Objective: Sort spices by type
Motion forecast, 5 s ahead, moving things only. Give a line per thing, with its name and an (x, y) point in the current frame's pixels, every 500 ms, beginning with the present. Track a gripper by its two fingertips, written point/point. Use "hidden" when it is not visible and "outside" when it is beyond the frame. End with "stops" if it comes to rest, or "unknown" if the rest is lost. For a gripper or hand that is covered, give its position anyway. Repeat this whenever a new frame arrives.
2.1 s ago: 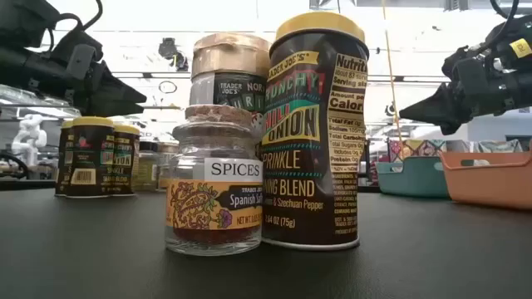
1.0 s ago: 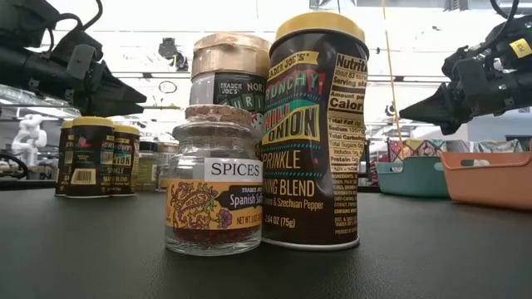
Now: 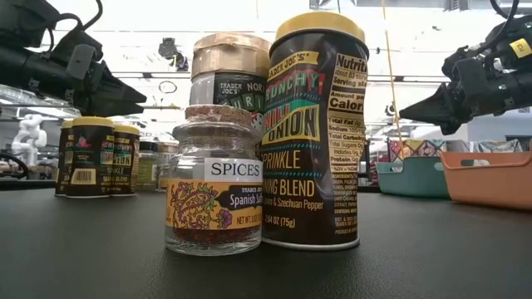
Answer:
left gripper: (146, 99)/(144, 110) (146, 98)/(144, 110) (146, 97)/(144, 111) (148, 88)/(144, 108) (150, 57)/(149, 83) (148, 27)/(152, 50) (143, 28)/(144, 46) (131, 36)/(128, 51) (119, 44)/(113, 56) (111, 48)/(104, 59) (111, 48)/(104, 59)
right gripper: (399, 113)/(402, 115) (398, 111)/(401, 114) (398, 109)/(400, 112) (400, 82)/(403, 86) (395, 26)/(400, 30) (351, 3)/(360, 8) (281, 22)/(292, 32) (218, 57)/(231, 66) (155, 93)/(170, 99) (115, 110)/(131, 117) (113, 122)/(135, 129)

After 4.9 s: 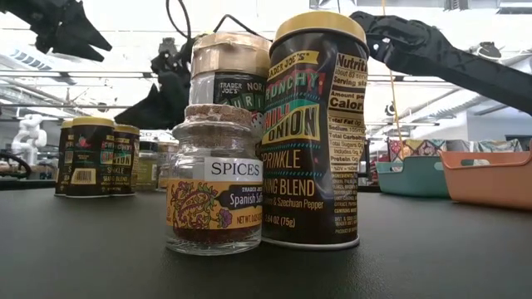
dark seasoning can with yellow lid: (121, 160) (121, 160) (121, 158) (168, 94) (255, 30) (258, 29) hidden hidden hidden hidden hidden
left gripper: (111, 48)/(104, 59) (111, 48)/(104, 59) (111, 48)/(104, 59) (111, 48)/(104, 59) (127, 54)/(120, 65) (144, 63)/(136, 74) (147, 65)/(140, 76) stops
right gripper: (113, 119)/(135, 125) (111, 137)/(139, 145) (111, 136)/(138, 141) (153, 70)/(178, 73) (236, 19)/(262, 17) (239, 22)/(268, 27) (234, 51)/(262, 56) (233, 84)/(258, 86) (233, 106)/(256, 106) (228, 106)/(259, 106) (223, 85)/(254, 88)

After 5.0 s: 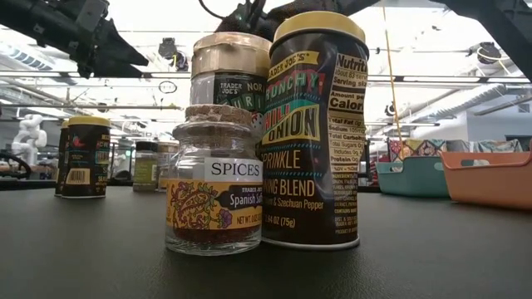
dented chili onion seasoning can with yellow lid: (314, 133) (314, 133) (314, 133) (314, 133) (314, 133) (314, 133) (314, 133) (315, 130) (320, 118) (325, 106) (331, 37)
left gripper: (148, 63)/(143, 75) (148, 62)/(143, 75) (149, 58)/(145, 69) (154, 38)/(148, 39) (159, 17)/(152, 9) (184, 28)/(174, 14) (198, 54)/(188, 39) (198, 78)/(196, 57) (198, 78)/(196, 57) (198, 78)/(196, 57) (195, 84)/(194, 64)
right gripper: (223, 85)/(254, 88) (201, 55)/(232, 64) (175, 61)/(208, 66) outside outside outside (311, 13)/(372, 7) (299, 20)/(379, 29) (306, 31)/(383, 32) (313, 41)/(387, 35) (309, 0)/(370, 0)

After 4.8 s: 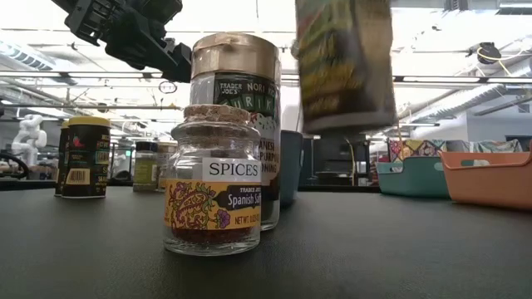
dented chili onion seasoning can with yellow lid: (344, 40) (312, 34) (293, 30) hidden hidden hidden hidden hidden hidden hidden hidden
left gripper: (198, 80)/(196, 59) (191, 90)/(190, 71) (182, 97)/(182, 77) (170, 97)/(172, 73) (172, 98)/(172, 74) (173, 99)/(172, 74) (174, 100)/(171, 75) (174, 100)/(171, 75) (174, 100)/(172, 75) (179, 96)/(174, 72) (178, 63)/(169, 41)
right gripper: (320, 0)/(391, 0) (294, 0)/(340, 0) (268, 24)/(297, 25) (243, 83)/(268, 86) (242, 90)/(267, 92) (241, 96)/(267, 99) (239, 103)/(266, 105) (235, 94)/(265, 97) (244, 68)/(270, 73) (295, 52)/(305, 45) outside

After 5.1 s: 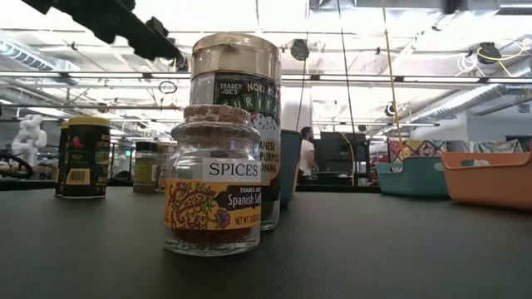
dark seasoning can with yellow lid: hidden hidden hidden hidden hidden hidden hidden (491, 73) (338, 76) (275, 86) hidden
right gripper: outside outside outside outside outside outside outside (481, 34)/(500, 31) (343, 57)/(357, 59) (271, 75)/(288, 78) (261, 87)/(281, 89)

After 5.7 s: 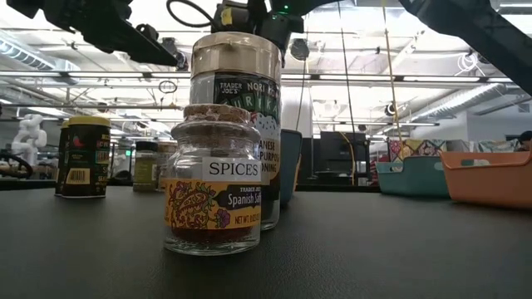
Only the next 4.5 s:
dark seasoning can with yellow lid: (86, 157) (86, 157) (86, 157) (86, 157) (86, 157) (86, 157) (81, 157) (76, 153) (86, 143) hidden
left gripper: (178, 64)/(159, 37) (175, 68)/(156, 42) (166, 74)/(150, 47) (133, 87)/(129, 62) (91, 110)/(110, 114) (83, 129)/(107, 129) (75, 143)/(102, 140) (66, 149)/(93, 145) (98, 125)/(120, 121) (195, 64)/(212, 53)
right gripper: (246, 105)/(271, 105) (245, 102)/(278, 103) (247, 92)/(283, 94) (256, 54)/(276, 58) (259, 35)/(267, 30) (280, 40)/(290, 37) (282, 7)/(293, 6) (284, 3)/(295, 2) (291, 5)/(301, 4) (317, 3)/(327, 1)

